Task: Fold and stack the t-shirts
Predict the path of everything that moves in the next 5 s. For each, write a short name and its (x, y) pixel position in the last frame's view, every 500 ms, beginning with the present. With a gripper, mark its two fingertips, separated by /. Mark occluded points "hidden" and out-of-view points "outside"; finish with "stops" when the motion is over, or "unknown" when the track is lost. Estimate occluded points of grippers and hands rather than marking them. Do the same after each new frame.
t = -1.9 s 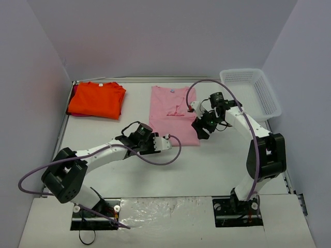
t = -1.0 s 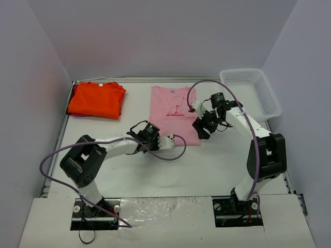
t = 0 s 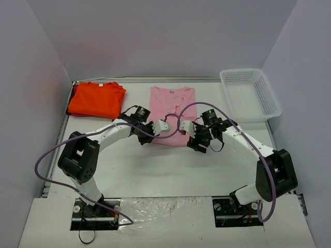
pink t-shirt: (173, 117) (172, 117) (172, 117) (174, 126) (173, 134) (173, 135) (171, 132) (172, 128) (173, 124) stops
robot's left gripper: (150, 142)/(150, 142) (149, 143)/(149, 143) (149, 142)/(149, 142) (149, 145)/(149, 145) (143, 154)/(143, 154) (144, 143)/(144, 143) (144, 127)/(144, 127) (145, 119)/(145, 119) (148, 115)/(148, 116) (142, 104)/(147, 111) (121, 98)/(135, 110)
robot's right gripper: (195, 150)/(196, 139) (193, 149)/(194, 140) (192, 146)/(192, 146) (195, 150)/(195, 150) (198, 152)/(198, 152) (198, 137)/(198, 137) (194, 125)/(194, 125) (192, 117)/(192, 117) (192, 113)/(192, 112) (188, 111)/(193, 101) (184, 105)/(194, 90)

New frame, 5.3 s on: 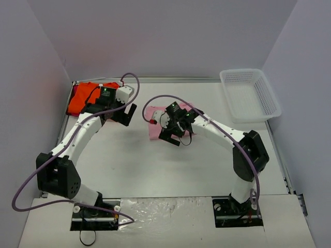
pink t-shirt: (173, 121) (173, 122) (173, 122) (173, 123) (173, 124) (173, 125) (172, 124) (168, 121) (153, 110) (129, 100) (119, 98)
robot's left gripper: (114, 112)/(130, 120) (108, 122)/(123, 124) (109, 121)/(123, 122) (124, 129)/(134, 125) (143, 134)/(149, 125) (151, 129)/(156, 120) (155, 127)/(156, 127) (154, 121)/(154, 121) (140, 103)/(140, 103) (117, 90)/(117, 90) (107, 86)/(107, 86)
robot's right gripper: (174, 141)/(179, 125) (159, 147)/(161, 131) (154, 139)/(154, 139) (156, 137)/(156, 137) (155, 134)/(155, 134) (155, 134)/(155, 134) (155, 145)/(157, 128) (201, 144)/(207, 128) (200, 150)/(208, 138) (197, 154)/(206, 143) (197, 158)/(205, 146)

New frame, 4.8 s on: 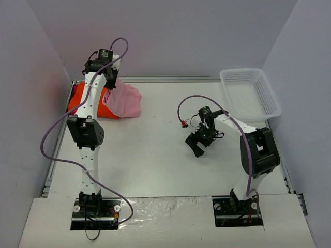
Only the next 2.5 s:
pink t-shirt: (123, 100) (113, 97) (104, 94) (99, 94) (97, 96) (98, 98)
robot's left gripper: (110, 89)/(110, 89) (98, 84)/(98, 84) (83, 83)/(83, 83) (75, 83)/(75, 83) (74, 90)/(75, 90) (66, 94)/(77, 95)

